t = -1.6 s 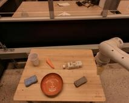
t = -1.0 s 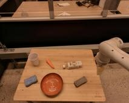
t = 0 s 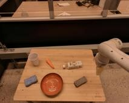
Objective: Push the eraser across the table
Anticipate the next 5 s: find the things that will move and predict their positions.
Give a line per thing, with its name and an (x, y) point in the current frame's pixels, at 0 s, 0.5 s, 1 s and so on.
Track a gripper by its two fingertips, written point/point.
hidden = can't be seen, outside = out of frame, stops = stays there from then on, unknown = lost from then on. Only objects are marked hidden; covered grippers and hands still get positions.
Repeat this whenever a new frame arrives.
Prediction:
robot's right gripper: (97, 74)/(94, 62) (94, 76)/(90, 64) (91, 78)/(87, 67) (89, 79)/(85, 69) (88, 79)/(85, 70) (86, 79)/(84, 73) (84, 79)/(83, 76) (83, 79)/(82, 77) (83, 80)/(82, 78) (83, 81)/(81, 79) (83, 82)/(81, 79)

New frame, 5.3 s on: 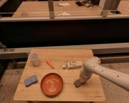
dark grey eraser: (80, 82) (80, 82) (80, 82) (80, 82) (79, 82) (79, 82) (78, 82) (77, 82) (76, 82) (75, 82) (75, 82)
robot's right gripper: (83, 83)/(81, 79) (82, 84)/(80, 79) (82, 84)/(79, 79) (82, 84)/(78, 79) (81, 84)/(78, 79) (81, 84)/(77, 79) (80, 83)/(77, 79) (78, 82)/(76, 80) (77, 82)/(75, 80) (76, 82)/(74, 80) (76, 82)/(74, 80)

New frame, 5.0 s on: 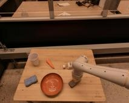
dark grey eraser: (75, 82) (74, 82) (73, 82) (73, 82) (72, 82) (72, 83) (72, 83) (71, 83) stops
robot's right gripper: (76, 82)/(74, 80) (75, 82)/(73, 80) (75, 82)/(73, 80) (74, 83)/(72, 81) (73, 83)/(72, 81) (73, 83)/(72, 81) (73, 83)/(71, 81) (72, 82)/(71, 82) stops

